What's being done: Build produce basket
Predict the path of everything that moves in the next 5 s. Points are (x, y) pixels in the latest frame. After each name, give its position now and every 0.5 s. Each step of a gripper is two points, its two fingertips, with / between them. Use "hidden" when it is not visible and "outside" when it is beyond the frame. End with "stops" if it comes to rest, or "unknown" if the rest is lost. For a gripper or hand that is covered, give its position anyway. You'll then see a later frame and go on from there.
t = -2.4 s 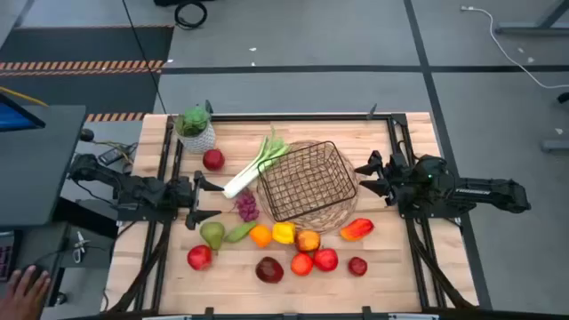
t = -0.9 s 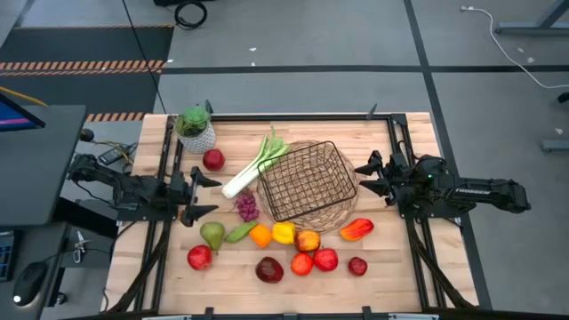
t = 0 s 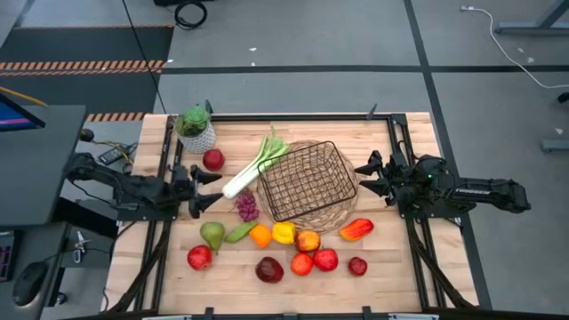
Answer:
red pomegranate: (200, 258) (200, 258) (200, 258) (200, 258) (200, 258) (200, 258) (201, 257) (207, 259) (212, 260) stops
robot's left gripper: (223, 176)/(224, 194) (221, 212)/(222, 226) (201, 238)/(201, 258) (184, 242)/(182, 264) (190, 252)/(188, 279) (191, 246)/(187, 271) (195, 242)/(187, 266) (205, 250)/(199, 274) (211, 252)/(209, 277) (211, 253)/(211, 275) (212, 252)/(213, 274)

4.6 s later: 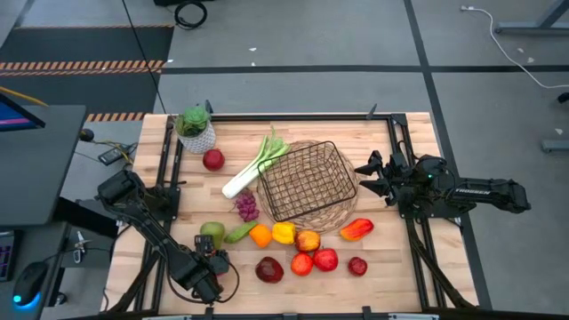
red pomegranate: (213, 260) (216, 262) (217, 258) (218, 256) (218, 257) (216, 256) (213, 254) hidden (204, 252) hidden hidden
robot's left gripper: (211, 254)/(211, 275) (212, 251)/(214, 273) (214, 244)/(212, 267) (222, 247)/(214, 269) (228, 253)/(213, 270) (224, 253)/(211, 272) (224, 251)/(213, 271) (225, 249)/(215, 270) (214, 249)/(200, 267) (218, 248)/(206, 267) (230, 247)/(224, 269)

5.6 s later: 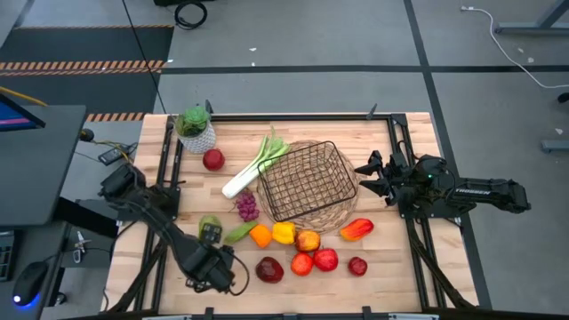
red pomegranate: hidden (204, 253) hidden hidden hidden (194, 256) stops
robot's left gripper: (212, 244)/(205, 266) (198, 247)/(197, 270) (203, 241)/(194, 263) (207, 245)/(195, 265) (207, 245)/(195, 265) (214, 239)/(216, 260) (215, 246)/(221, 261) (211, 250)/(215, 261) (204, 245)/(208, 253) (204, 243)/(209, 250) (202, 248)/(206, 253)

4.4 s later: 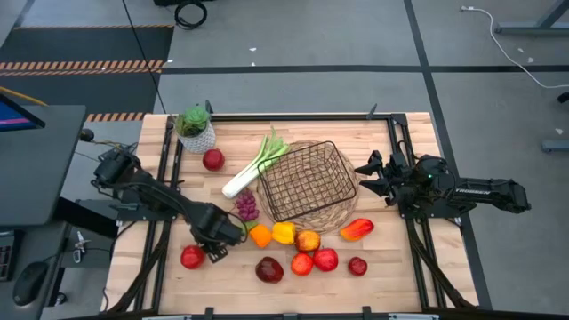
red pomegranate: (193, 257) (192, 258) (188, 258) (188, 259) (195, 266) (196, 265) (207, 263) (214, 252) hidden (247, 198) (253, 188)
robot's left gripper: (203, 241)/(207, 248) (202, 247)/(207, 253) (200, 250)/(203, 256) (200, 251)/(203, 255) (201, 253)/(202, 253) (204, 253)/(204, 253) (211, 255)/(211, 255) (218, 244)/(218, 244) (234, 221)/(234, 221) (251, 198)/(251, 199) (258, 189)/(258, 189)

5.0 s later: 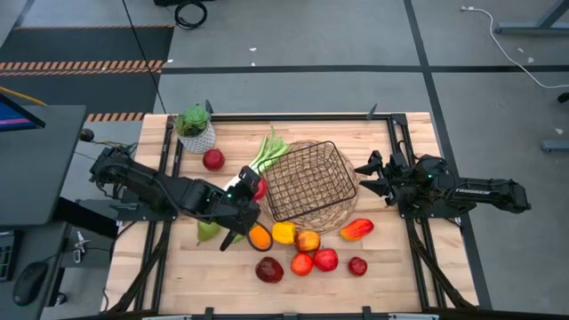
red pomegranate: (253, 188) (252, 182) (254, 174) (264, 168) (277, 166) (287, 174) (297, 182) (293, 189) (286, 191) (285, 191) (280, 187)
robot's left gripper: (258, 189)/(258, 189) (257, 180)/(257, 180) (255, 162)/(255, 162) (259, 155)/(259, 155) (275, 154)/(275, 154) (291, 165)/(291, 165) (299, 173)/(299, 173) (297, 184)/(297, 184) (289, 185)/(289, 186) (287, 183)/(287, 184) (281, 179)/(280, 183)

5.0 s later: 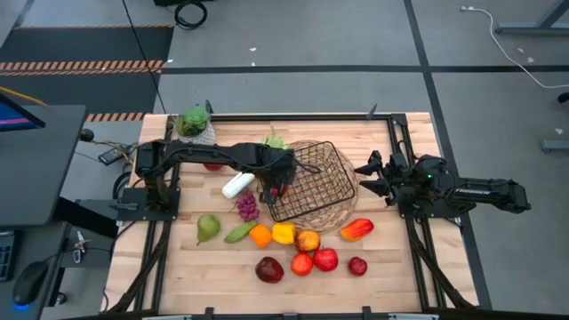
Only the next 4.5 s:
small green cucumber: (240, 232) (240, 232) (240, 232) (240, 232) (240, 232) (239, 231) (239, 230) (239, 229) (229, 222) (221, 208)
robot's left gripper: (281, 179)/(280, 183) (279, 172)/(278, 184) (253, 168)/(253, 178) (234, 199)/(234, 207) (233, 226)/(236, 236) (241, 223)/(246, 238) (238, 224)/(243, 236) (238, 228)/(242, 236) (226, 221)/(229, 230) (214, 200)/(217, 210)

